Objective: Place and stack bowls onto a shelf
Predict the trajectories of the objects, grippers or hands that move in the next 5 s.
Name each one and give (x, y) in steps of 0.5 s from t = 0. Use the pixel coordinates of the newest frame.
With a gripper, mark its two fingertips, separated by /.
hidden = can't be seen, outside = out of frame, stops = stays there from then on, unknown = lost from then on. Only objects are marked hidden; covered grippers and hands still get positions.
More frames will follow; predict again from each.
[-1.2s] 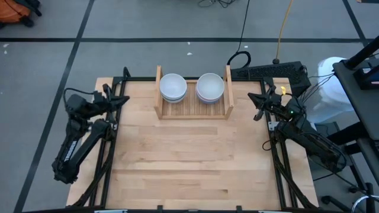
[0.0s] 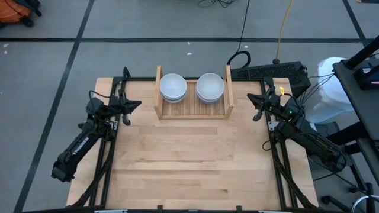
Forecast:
robot's left gripper: (142, 103)/(142, 103) (143, 104)/(143, 105) (144, 105)/(144, 105) (147, 116)/(147, 117) (148, 123)/(147, 124) stops
robot's right gripper: (248, 94)/(248, 94) (244, 98)/(244, 98) (242, 102)/(242, 102) (238, 112)/(238, 112) (237, 117)/(237, 117) stops

